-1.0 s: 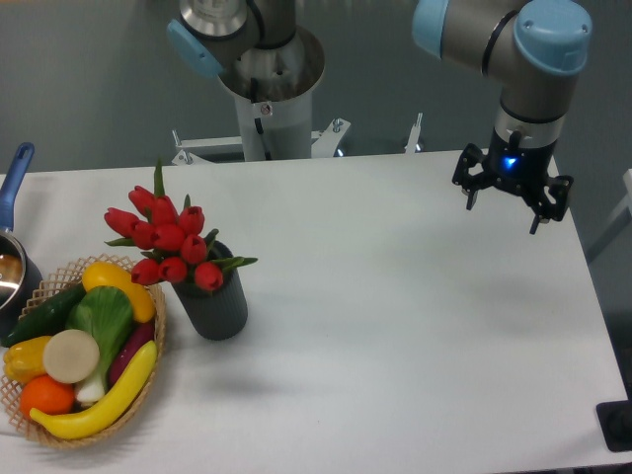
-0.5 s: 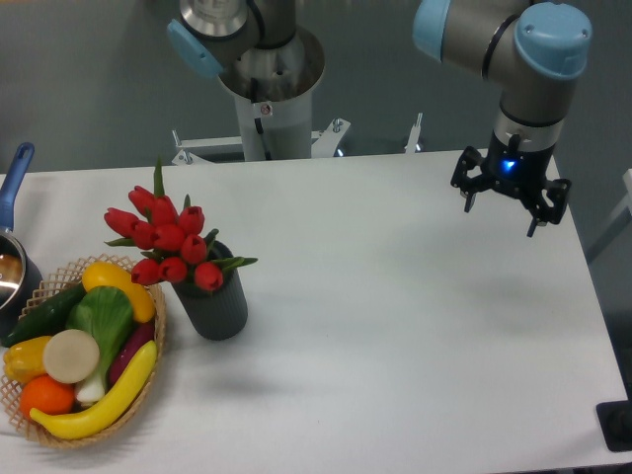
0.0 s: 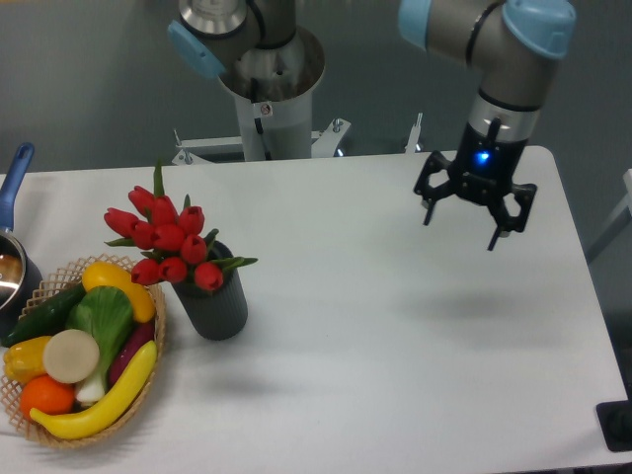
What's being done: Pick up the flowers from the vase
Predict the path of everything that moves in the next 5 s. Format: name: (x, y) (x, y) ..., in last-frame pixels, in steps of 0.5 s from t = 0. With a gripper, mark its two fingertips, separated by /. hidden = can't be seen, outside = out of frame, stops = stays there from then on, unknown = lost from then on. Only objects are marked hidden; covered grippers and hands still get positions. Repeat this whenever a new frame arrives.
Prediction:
red tulip bouquet: (174, 243) (174, 243) (174, 243) (172, 242) (168, 241) (166, 252) (162, 238) (157, 209) (152, 174) (157, 145) (241, 176)
gripper: (487, 245)/(428, 222) (415, 251)/(356, 223) (325, 261)/(278, 223) (244, 270)/(208, 225) (210, 280)/(180, 232) (182, 273)/(180, 271) (180, 263)/(180, 263) (167, 229)/(167, 229) (168, 206)/(168, 206) (156, 171)/(156, 171) (214, 160)/(214, 160)

